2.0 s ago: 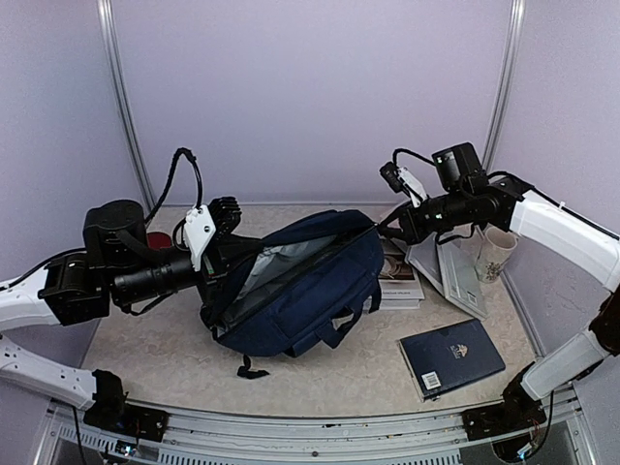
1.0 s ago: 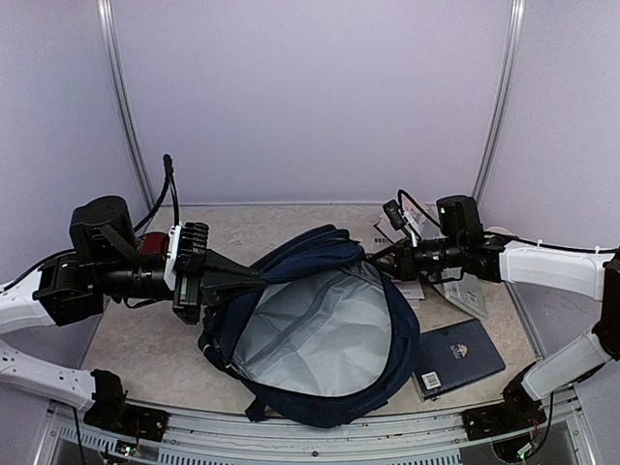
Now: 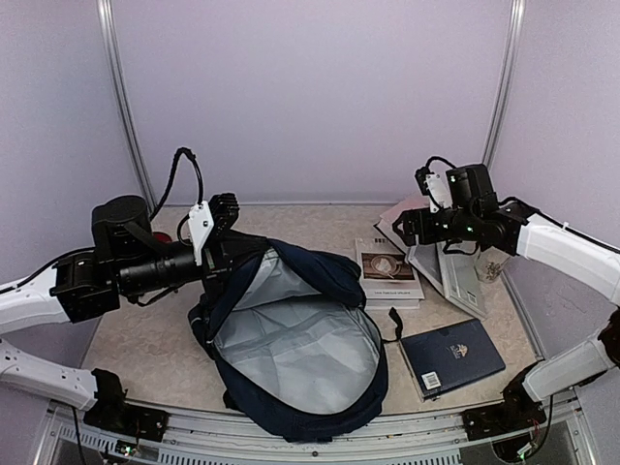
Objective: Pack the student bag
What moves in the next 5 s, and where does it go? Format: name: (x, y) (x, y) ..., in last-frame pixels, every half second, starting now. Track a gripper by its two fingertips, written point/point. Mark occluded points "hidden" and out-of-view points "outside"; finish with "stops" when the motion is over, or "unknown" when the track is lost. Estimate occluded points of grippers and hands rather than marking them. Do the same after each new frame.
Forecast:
navy blue backpack: (291, 339) (291, 305) (291, 306) (288, 301) (285, 294) (282, 288) (284, 289) (289, 289) stops
pale green Great Gatsby book: (458, 274) (458, 274) (453, 265) (421, 260) (381, 256) (340, 251) (315, 297) (302, 290) (293, 278) (294, 285) (294, 288)
robot's left gripper: (266, 241)/(266, 242) (260, 204)/(261, 205) (258, 206)/(258, 206) (260, 208)/(260, 209) (259, 198)/(259, 198) (260, 194)/(260, 195) (267, 199)/(267, 199) (283, 219)/(284, 219) (274, 215)/(274, 215) stops
robot's right gripper: (395, 227)/(426, 222) (429, 286)/(464, 276) (461, 289)/(469, 285) (451, 269)/(458, 266) (434, 209)/(441, 207) (379, 276)/(378, 273) (340, 315)/(342, 317) (315, 290)/(318, 294) (299, 272)/(319, 278) (360, 241)/(399, 235) (396, 270)/(421, 251)

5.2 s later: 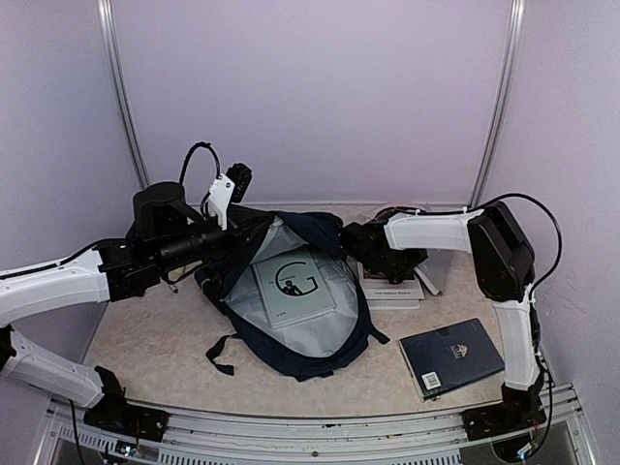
grey ianra book: (430, 251) (430, 244) (403, 207) (344, 185) (308, 235) (313, 269) (311, 298) (297, 298) (293, 292) stops
robot's left gripper: (270, 216)/(271, 216) (272, 219)/(273, 219) (269, 218)/(270, 218) (254, 206)/(254, 206) (249, 205)/(250, 206) (248, 203)/(248, 204) (248, 204)/(249, 204) stops
robot's right gripper: (410, 264)/(425, 252) (419, 256)/(425, 252) (410, 213)/(418, 211) (369, 218)/(372, 215) (352, 313)/(352, 311) (372, 306)/(372, 304) (361, 347)/(362, 347) (331, 321)/(333, 324) (316, 276)/(331, 287) (330, 251)/(358, 254) (414, 223)/(437, 245)

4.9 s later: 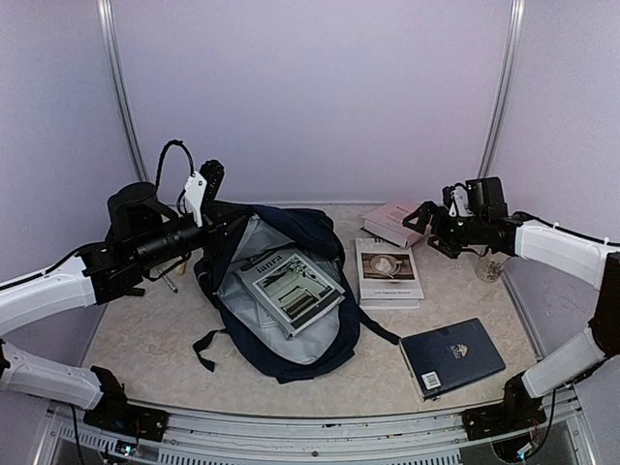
pink Warm Chord book: (401, 222) (401, 222) (400, 222) (397, 220) (399, 207) (409, 180) (384, 220) (321, 320) (292, 308) (289, 298) (274, 291)
robot's right gripper: (405, 221)/(429, 241) (422, 223)/(440, 249) (411, 222)/(424, 245) (410, 221)/(415, 233) (414, 213)/(417, 220) (430, 181)/(434, 186) (416, 210)/(418, 212) (356, 306)/(357, 306) (316, 287)/(318, 289) (316, 261)/(340, 272) (340, 294)/(350, 293)

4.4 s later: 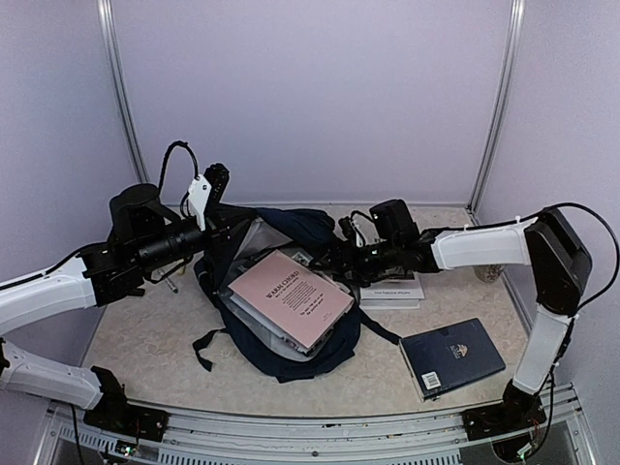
navy blue backpack: (280, 291) (275, 288) (270, 285) (267, 284) (267, 285) (268, 286) (263, 276) stops
grey ianra book: (292, 289) (284, 284) (277, 280) (275, 279) (275, 280) (274, 279) (270, 268) (271, 273) (272, 278) stops
pink Warm Chord book: (291, 299) (276, 292) (262, 285) (256, 285) (258, 290) (257, 287) (257, 274) (255, 276) stops
robot's right gripper: (312, 265)/(334, 277) (340, 279)/(355, 279) (309, 321)/(312, 320) (290, 308)/(299, 306) (272, 327)/(279, 291) (277, 334)/(269, 301) (250, 308)/(255, 284) (257, 313)/(271, 278) (362, 233)/(392, 228) (409, 280)/(432, 289) (401, 283)/(403, 285)

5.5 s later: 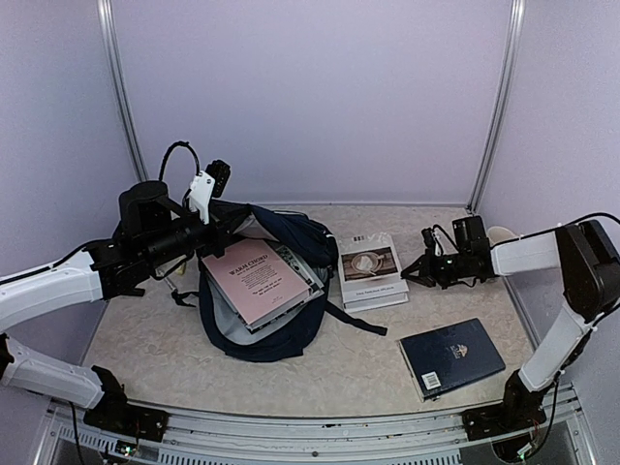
white book with coffee photo: (372, 271) (366, 264) (355, 259) (352, 259) (352, 258) (353, 257) (353, 256) (353, 256) (353, 255) (363, 217) (307, 243)
robot's right gripper: (402, 274)/(402, 274) (393, 255)/(393, 255) (356, 254)/(356, 254) (346, 257)/(348, 255) (341, 260)/(347, 256) (332, 267)/(351, 251) (329, 264)/(350, 247) (333, 261)/(369, 241) (351, 270)/(366, 265) (368, 237)/(382, 233) (364, 242)/(364, 234)

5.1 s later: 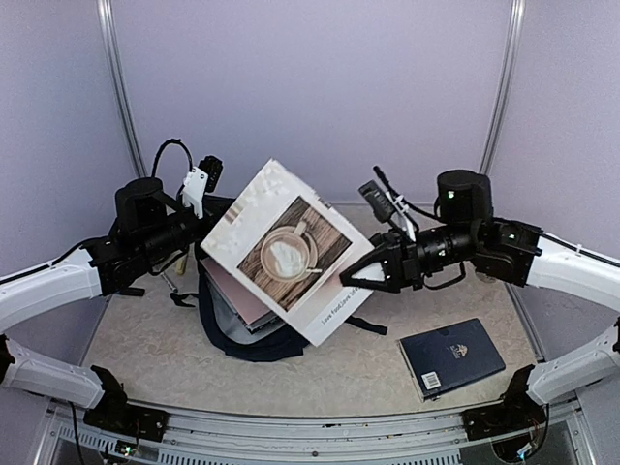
white book with coffee photo: (293, 252) (269, 330) (280, 283) (273, 279) (276, 288) (274, 287) (272, 285) (261, 274) (270, 265) (275, 268) (269, 271)
robot's left gripper: (239, 203)/(239, 204) (241, 203)/(241, 204) (249, 209)/(249, 209) (256, 214)/(256, 214) (252, 211)/(252, 211) (251, 210)/(252, 211) (252, 211)/(252, 211) (258, 219)/(258, 219) (251, 207)/(251, 207) (294, 215)/(294, 215) (240, 223)/(255, 230)
robot's right gripper: (341, 279)/(339, 270) (304, 336)/(307, 336) (305, 286)/(308, 296) (290, 252)/(307, 275) (302, 270)/(334, 273) (328, 286)/(346, 248) (296, 349)/(295, 306) (259, 317)/(264, 278) (287, 300)/(300, 269) (318, 309)/(333, 277) (291, 314)/(306, 274)

